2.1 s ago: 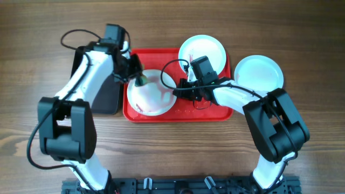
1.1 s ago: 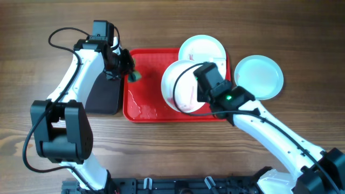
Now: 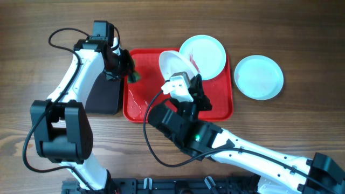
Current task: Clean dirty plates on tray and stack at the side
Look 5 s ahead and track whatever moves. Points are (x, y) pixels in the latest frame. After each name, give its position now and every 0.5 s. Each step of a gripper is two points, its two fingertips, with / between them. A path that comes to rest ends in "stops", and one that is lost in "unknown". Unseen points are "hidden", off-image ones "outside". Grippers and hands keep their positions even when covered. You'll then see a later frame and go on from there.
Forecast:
white plate: (178, 67) (163, 94) (159, 99) (157, 97) (158, 92) (160, 86) (162, 83) (162, 82) (162, 83) (161, 86) (158, 92)
green and yellow sponge: (134, 76) (134, 76) (134, 76) (133, 77) (137, 82) (144, 88) (147, 86) (147, 72) (158, 71) (155, 78) (149, 90)
robot's left gripper: (132, 71)/(132, 71) (132, 71)/(132, 71) (132, 71)/(132, 71) (132, 72)/(132, 72) (132, 74)/(132, 74) (144, 84)/(144, 84) (145, 87)/(145, 87) (144, 71)/(144, 71) (157, 71)/(157, 71) (153, 73)/(153, 73) (143, 84)/(143, 84)
robot's right gripper: (198, 76)/(198, 76) (189, 92)/(190, 92) (178, 87)/(186, 87) (176, 89)/(182, 87) (182, 92)/(182, 92) (183, 94)/(183, 94) (183, 93)/(183, 93) (184, 92)/(184, 93) (184, 92)/(184, 92) (184, 92)/(184, 92) (181, 93)/(181, 93)

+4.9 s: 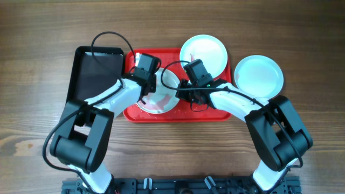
green and yellow sponge: (150, 86) (143, 103) (155, 109) (149, 99) (146, 87) (147, 77) (140, 81) (150, 89) (144, 88) (141, 85) (139, 83)
robot's left gripper: (142, 82)/(142, 82) (143, 103)/(143, 103) (155, 110)/(155, 110) (144, 96)/(145, 96) (143, 79)/(143, 79) (144, 68)/(144, 68) (136, 76)/(137, 76) (147, 85)/(147, 85) (138, 82)/(138, 82) (142, 81)/(142, 81) (136, 80)/(136, 80)
robot's right gripper: (181, 93)/(181, 93) (181, 93)/(181, 93) (181, 93)/(181, 94) (180, 93)/(180, 93) (182, 92)/(182, 93) (182, 93)/(182, 93) (181, 92)/(181, 92) (181, 92)/(181, 92) (180, 93)/(180, 93) (176, 88)/(181, 89) (180, 86)/(181, 86)

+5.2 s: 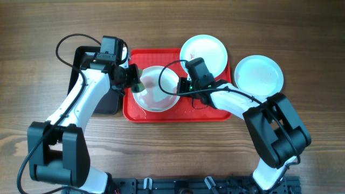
white plate: (156, 88) (177, 90) (189, 81) (192, 70) (194, 58) (187, 69) (187, 78) (213, 74) (246, 66) (254, 68) (256, 72)
robot's right gripper: (180, 88)/(181, 88) (204, 88)/(204, 88) (218, 84)/(218, 84) (209, 70)/(210, 70) (212, 67)/(212, 67) (207, 74)/(207, 74) (211, 78)/(212, 78) (234, 77)/(234, 78) (269, 78)/(270, 78) (282, 89)/(282, 89) (283, 90)/(284, 92)

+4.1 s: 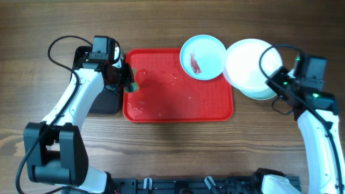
white plate: (252, 65) (254, 69) (256, 73) (258, 77) stops
light blue plate: (204, 57) (204, 57) (204, 57) (204, 57) (204, 59) (199, 66) (184, 77) (179, 79) (178, 79) (172, 83) (168, 86)
green and yellow sponge: (133, 83) (133, 83) (133, 83) (133, 83) (133, 83) (133, 83) (133, 83) (133, 83) (133, 83) (137, 82) (151, 84)
robot's left gripper: (130, 80)/(130, 80) (130, 80)/(130, 80) (130, 80)/(130, 80) (130, 80)/(130, 80) (130, 80)/(130, 80) (130, 80)/(130, 80) (130, 80)/(130, 80) (130, 80)/(130, 80) (130, 80)/(130, 80) (135, 79)/(135, 79) (149, 80)/(149, 80)
robot's right gripper: (277, 79)/(277, 79) (280, 90)/(280, 90) (280, 88)/(287, 95) (246, 70)/(257, 76) (218, 68)/(227, 72) (216, 77)/(219, 78) (197, 96)/(203, 97) (195, 75)/(206, 71) (198, 69)/(199, 69) (194, 87)/(195, 87) (191, 90)/(191, 90)

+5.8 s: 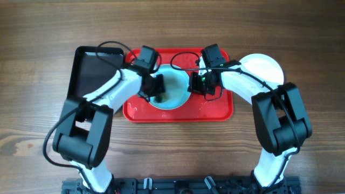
green and yellow sponge: (161, 94) (167, 91) (163, 82) (173, 84) (167, 93) (159, 85) (170, 82) (172, 101) (156, 81) (164, 67) (173, 82)
robot's left gripper: (162, 91)/(162, 91) (160, 87)/(160, 87) (155, 73)/(155, 73) (180, 84)/(180, 84) (162, 92)/(162, 92) (150, 77)/(150, 77) (173, 84)/(173, 84) (171, 100)/(171, 100) (151, 79)/(151, 79) (165, 67)/(165, 67) (179, 86)/(179, 86)

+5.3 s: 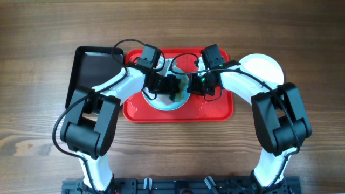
light blue plate: (167, 88) (167, 88) (166, 87) (162, 95) (167, 97) (166, 92) (165, 86) (165, 85) (164, 84) (164, 84) (172, 88)
green and yellow sponge: (178, 91) (183, 91) (167, 76) (152, 91) (164, 100) (177, 105) (160, 96) (151, 90) (144, 86) (136, 81) (136, 80)
robot's left gripper: (178, 90)/(179, 90) (185, 89)/(185, 89) (163, 70)/(163, 70) (144, 88)/(144, 88) (166, 102)/(166, 102) (178, 105)/(178, 105) (158, 93)/(158, 93) (148, 75)/(148, 75) (144, 79)/(144, 78) (134, 76)/(134, 76) (133, 74)/(134, 74)
robot's right gripper: (189, 91)/(189, 91) (189, 91)/(189, 91) (189, 91)/(189, 91) (186, 92)/(186, 92) (189, 92)/(189, 92) (189, 91)/(189, 92) (188, 91)/(188, 91) (188, 91)/(188, 91) (188, 87)/(188, 87) (185, 77)/(188, 78) (197, 86)/(197, 86)

